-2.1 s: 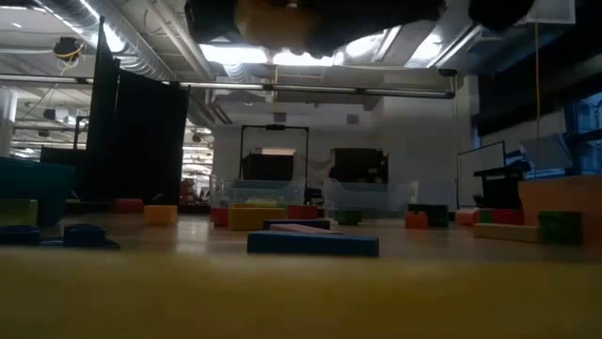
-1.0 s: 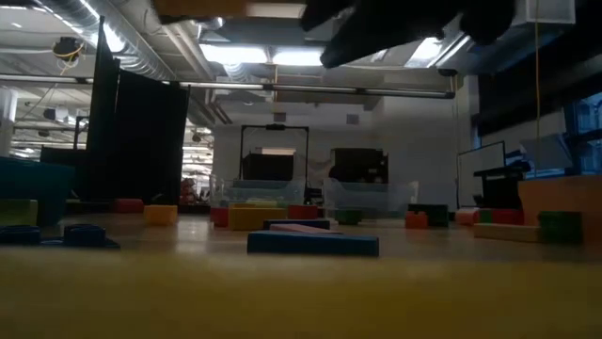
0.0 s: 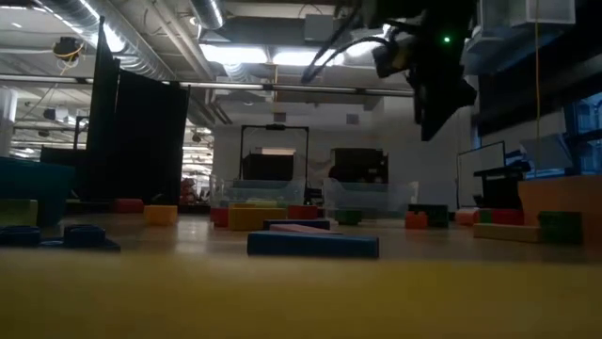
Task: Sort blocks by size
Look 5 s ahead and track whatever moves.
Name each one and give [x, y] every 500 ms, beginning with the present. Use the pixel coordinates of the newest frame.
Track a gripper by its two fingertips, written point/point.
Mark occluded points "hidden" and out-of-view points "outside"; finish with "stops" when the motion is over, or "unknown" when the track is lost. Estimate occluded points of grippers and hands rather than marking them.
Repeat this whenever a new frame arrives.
small red-orange block: [468, 218] [468, 218] [468, 218] [469, 218] [468, 216] [462, 205] [412, 155] [328, 131] hidden hidden hidden
robot's left gripper: outside outside outside outside outside outside outside [166, 37]/[165, 37] [183, 46]/[184, 48] [193, 50]/[195, 49] [212, 107]/[211, 108]
robot's right gripper: [426, 137]/[421, 121] [449, 182]/[456, 171] [449, 190]/[467, 183] [464, 208]/[486, 202] [462, 219]/[480, 216] [459, 211]/[469, 209] [417, 149]/[426, 150] [317, 118]/[325, 124] [276, 142]/[284, 148] [271, 147]/[286, 157] [280, 105]/[294, 114]

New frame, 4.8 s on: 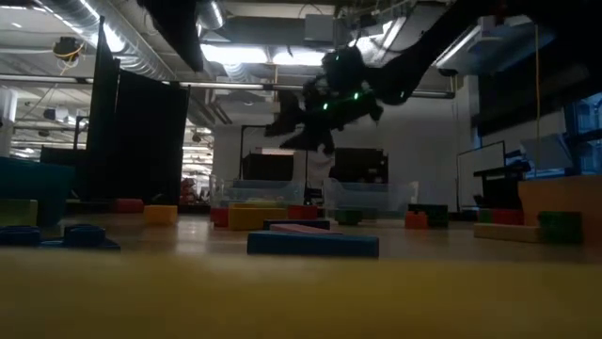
long yellow block: [258, 218] [258, 218] [262, 218] [266, 217] [270, 216] [334, 150] [339, 123] [347, 133] [352, 188] [357, 210] [357, 213]
robot's left gripper: [203, 75]/[203, 73] [241, 135]/[244, 135] [265, 168]/[271, 168] [264, 216]/[268, 223] [280, 217]/[281, 219] [340, 152]/[342, 152] [342, 124]/[345, 123] [350, 134]/[354, 133] [342, 156]/[352, 153] [319, 124]/[325, 118] [265, 66]/[263, 55]
robot's right gripper: [267, 127]/[282, 139] [310, 80]/[322, 90] [356, 81]/[366, 90] [371, 83]/[379, 91] [379, 73]/[380, 84] [387, 46]/[385, 62] outside/[388, 26] [376, 13]/[371, 41] [375, 39]/[370, 62] [370, 64]/[366, 74] [324, 182]/[319, 176]

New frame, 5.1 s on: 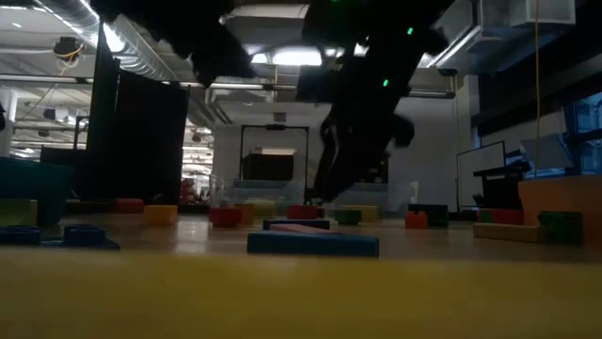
dark blue flat block: [296, 226] [296, 226] [320, 200] [343, 173] [357, 157] hidden hidden hidden hidden hidden hidden
robot's left gripper: [253, 78]/[250, 66] [225, 125]/[220, 113] [220, 128]/[215, 116] [216, 125]/[209, 113] [203, 116]/[190, 103] [201, 115]/[188, 102] [209, 103]/[196, 89] stops
robot's right gripper: [319, 199]/[313, 191] [311, 233]/[307, 228] [312, 225]/[310, 223] [341, 153]/[338, 148] [368, 158]/[368, 153] [369, 168]/[373, 162] [394, 146]/[394, 141] [379, 117]/[375, 119] [306, 49]/[320, 68] [288, 163]/[315, 168] [276, 199]/[305, 198]

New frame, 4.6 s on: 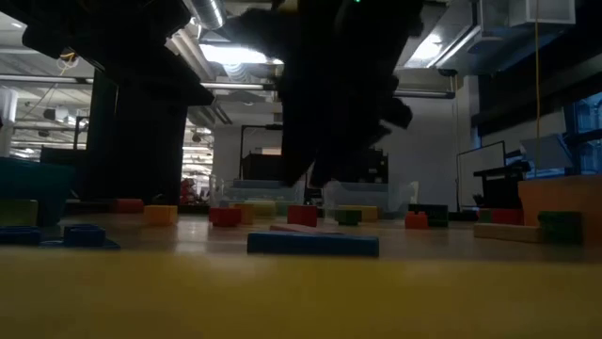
pink-red flat block: [306, 232] [311, 232] [316, 233] [333, 220] [358, 162] [363, 176] hidden hidden hidden hidden hidden
robot's left gripper: [210, 100]/[197, 87] [210, 100]/[197, 87] [208, 104]/[195, 91] [208, 106]/[196, 93] [222, 115]/[215, 104] [215, 130]/[208, 120] [199, 157]/[192, 155] [168, 178]/[165, 180] [166, 188]/[162, 191] [172, 200]/[167, 204] [175, 215]/[170, 220]
robot's right gripper: [282, 181]/[311, 184] [272, 198]/[302, 197] [277, 240]/[307, 234] [312, 220]/[320, 214] [353, 160]/[357, 153] [359, 178]/[366, 173] [352, 182]/[362, 176] [343, 118]/[352, 116] [336, 59]/[340, 63] [389, 32]/[387, 35] outside/[426, 5]

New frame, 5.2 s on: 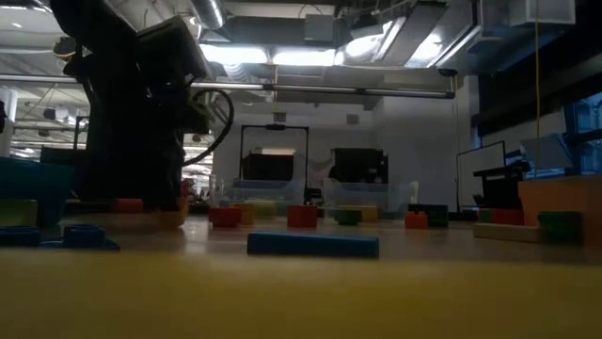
small yellow-orange block: [169, 213] [257, 134] [292, 33] [298, 9] [298, 8] [300, 8] [301, 12] [302, 16] [355, 50] [407, 83] hidden
robot's left gripper: [183, 215]/[179, 218] [269, 138]/[268, 133] [309, 22]/[307, 12] [307, 11]/[304, 1] [308, 5]/outside [308, 7]/outside [306, 1]/outside [306, 6]/outside [306, 16]/outside [297, 58]/[284, 40] [295, 61]/[283, 44]
robot's right gripper: outside outside outside outside outside/[312, 2] outside/[316, 15] outside/[310, 19] [295, 1]/[307, 16] [326, 36]/[337, 46] [510, 68]/[512, 72] outside

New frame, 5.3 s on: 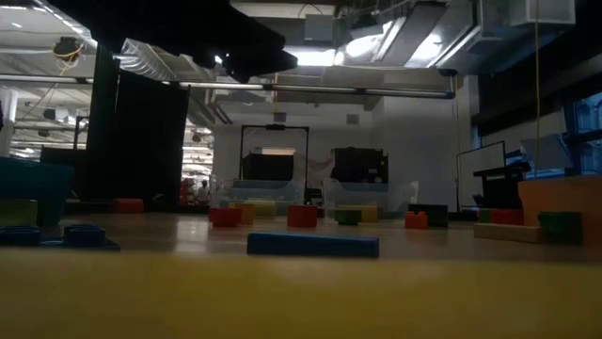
long blue block: [313, 244] [313, 244] [313, 244] [313, 244] [364, 190] [408, 116] [381, 138] [359, 156] [360, 157] [361, 161] [361, 170]
robot's left gripper: [295, 62]/[282, 46] [289, 110]/[262, 100] [304, 204]/[271, 209] [294, 258]/[259, 269] [346, 192]/[342, 190] [392, 115]/[396, 112] [347, 132]/[352, 131] [341, 155]/[346, 155] [339, 157]/[349, 154] [348, 155]/[357, 152] [349, 155]/[359, 152]
robot's right gripper: outside outside outside outside outside [509, 45]/[519, 61] [467, 58]/[479, 68] [453, 66]/[466, 74] [455, 112]/[469, 112] [478, 187]/[493, 180] [483, 242]/[497, 234]

